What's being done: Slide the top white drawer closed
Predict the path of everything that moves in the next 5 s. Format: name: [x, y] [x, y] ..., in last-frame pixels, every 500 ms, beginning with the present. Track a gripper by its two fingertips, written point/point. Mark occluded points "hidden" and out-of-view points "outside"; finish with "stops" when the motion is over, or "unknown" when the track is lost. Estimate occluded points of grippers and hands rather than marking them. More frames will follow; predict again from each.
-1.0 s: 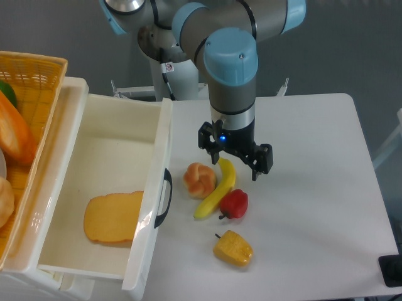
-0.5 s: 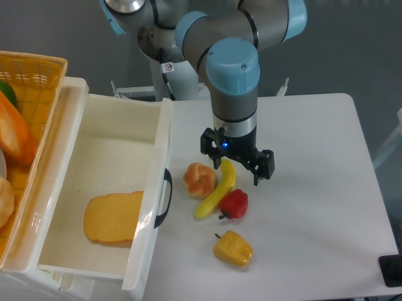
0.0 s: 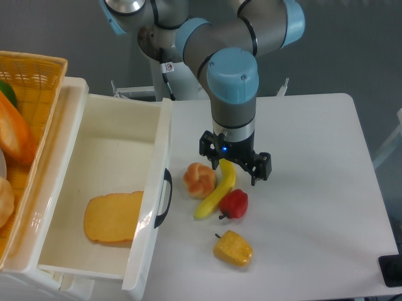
white drawer with black handle: [106, 191] [106, 191] [106, 191] [106, 191] [106, 191] [105, 191] [103, 190] [99, 190] [88, 190] [74, 188] [59, 186]
orange toast slice: [115, 217] [115, 217] [115, 217] [115, 217] [115, 217] [115, 217] [114, 216] [108, 216] [98, 216] [83, 214] [68, 212]
gripper: [253, 181]/[217, 167] [251, 188]/[216, 173] [250, 197]/[214, 186] [243, 210]/[207, 199] [233, 217]/[198, 205] [224, 220]/[188, 209] [219, 221]/[184, 209] [214, 222]/[179, 209] [206, 222]/[171, 209] [195, 223]/[159, 208] [176, 223]/[142, 206]

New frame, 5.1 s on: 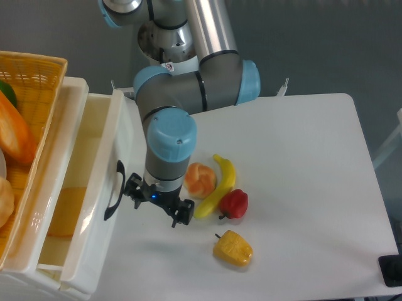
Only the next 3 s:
white drawer with black handle: [58, 186] [42, 183] [36, 182] stops
gripper: [174, 223]/[139, 206] [158, 222]/[124, 203] [152, 218]/[119, 199] [150, 217]/[117, 199] [169, 218]/[135, 201] [228, 204]/[196, 185] [295, 155]/[262, 135]

